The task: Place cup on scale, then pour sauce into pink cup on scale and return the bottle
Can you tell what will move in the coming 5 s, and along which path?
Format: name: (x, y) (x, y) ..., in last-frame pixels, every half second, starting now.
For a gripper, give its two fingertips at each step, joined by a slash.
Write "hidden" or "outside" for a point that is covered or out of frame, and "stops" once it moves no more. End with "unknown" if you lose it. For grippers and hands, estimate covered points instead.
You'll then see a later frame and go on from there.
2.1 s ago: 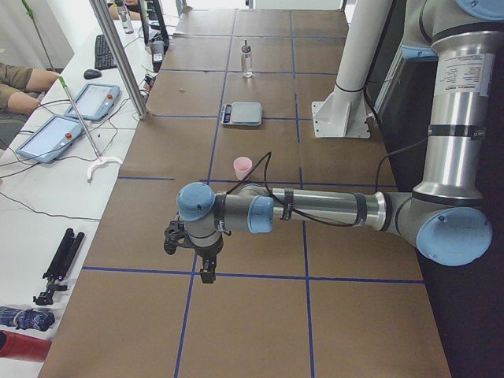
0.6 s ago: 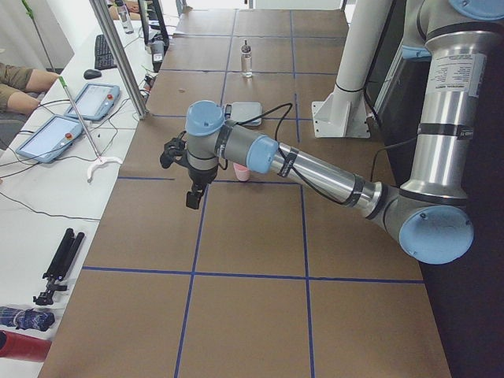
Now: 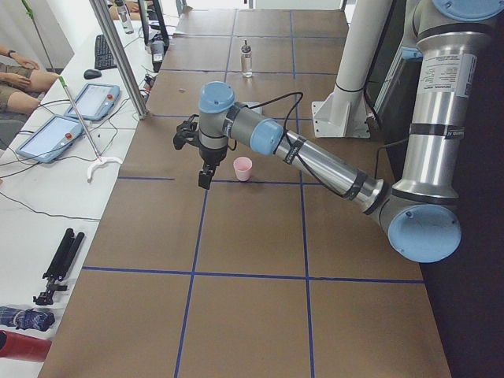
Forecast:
robot's left gripper: (210, 184)/(218, 163) (227, 176)/(228, 155) (242, 171)/(239, 152) (242, 176)/(239, 158) (243, 178)/(240, 161) (243, 179)/(240, 162) (245, 180)/(242, 163) (245, 180)/(243, 167) (245, 178)/(244, 169) (246, 179)/(245, 171) (245, 174)/(245, 173)

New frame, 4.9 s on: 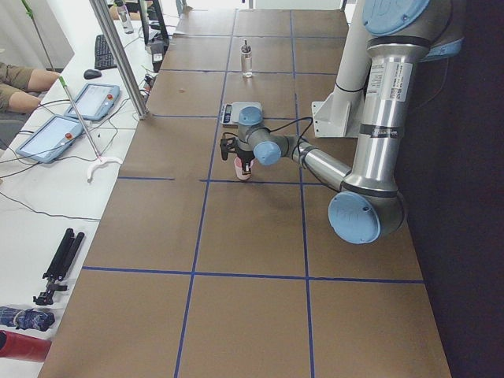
pink cup: (243, 168) (247, 152) (246, 132) (244, 112) (244, 99) (244, 101) stops
robot's left gripper: (245, 175)/(245, 174) (249, 162)/(249, 162) (250, 125)/(250, 124) (248, 107)/(248, 107) (248, 104)/(248, 103) (248, 106)/(248, 105) (249, 108)/(248, 107) (249, 108)/(249, 107) (249, 108)/(249, 107) (251, 111)/(249, 107) (256, 109)/(249, 96)

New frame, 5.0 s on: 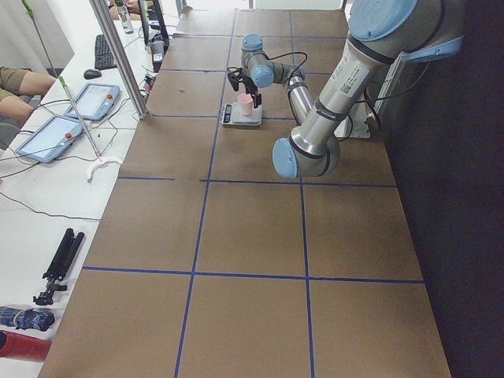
robot's left gripper: (256, 109)/(249, 96) (254, 101)/(250, 86) (237, 109)/(236, 94) (211, 140)/(220, 125) (185, 177)/(201, 161) (180, 181)/(197, 164) (183, 196)/(199, 177) (187, 203)/(202, 184) stops
robot's right gripper: (247, 4)/outside (248, 5)/outside outside (257, 5)/(259, 0) (264, 16)/(266, 11) (268, 22)/(269, 17) (272, 37)/(272, 30) (273, 51)/(274, 43) (271, 56)/(270, 50) (270, 63)/(268, 55) (268, 63)/(266, 54)

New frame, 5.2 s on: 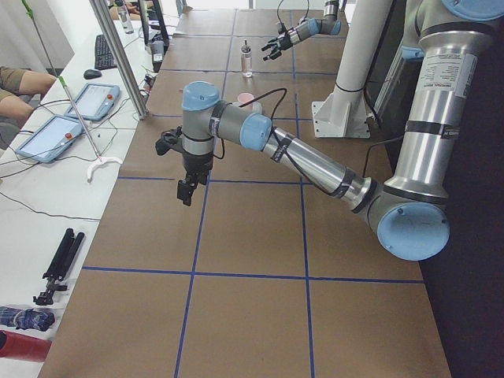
robot's right gripper: (267, 62)/(265, 53) (262, 63)/(261, 55) (257, 62)/(257, 54) (255, 66)/(255, 58) (254, 66)/(254, 57) (252, 66)/(252, 57) (250, 68)/(250, 59) stops

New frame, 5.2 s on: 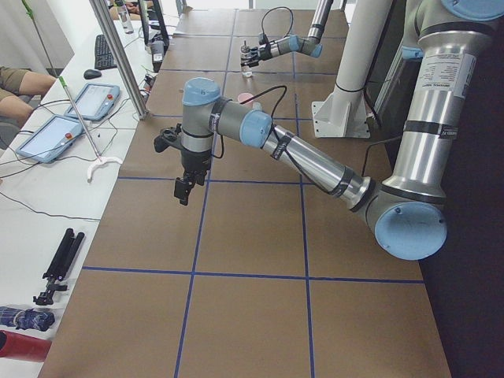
clear glass sauce bottle: (247, 61) (243, 54) (240, 48) (237, 43) (235, 41) (233, 39) (231, 38) (233, 47) (235, 57) (235, 63) (236, 66)
robot's left gripper: (184, 204)/(200, 186) (184, 204)/(200, 186) (184, 203)/(200, 185) (189, 211)/(205, 192) (204, 227)/(219, 207) stops
robot's right gripper: (245, 68)/(246, 61) (243, 65)/(242, 59) (241, 61)/(240, 54) (238, 53)/(235, 43) (235, 51)/(232, 41) (232, 50)/(229, 38) (229, 50)/(227, 37) (233, 59)/(230, 46) (234, 70)/(231, 57) (233, 74)/(231, 62) (234, 78)/(233, 66)

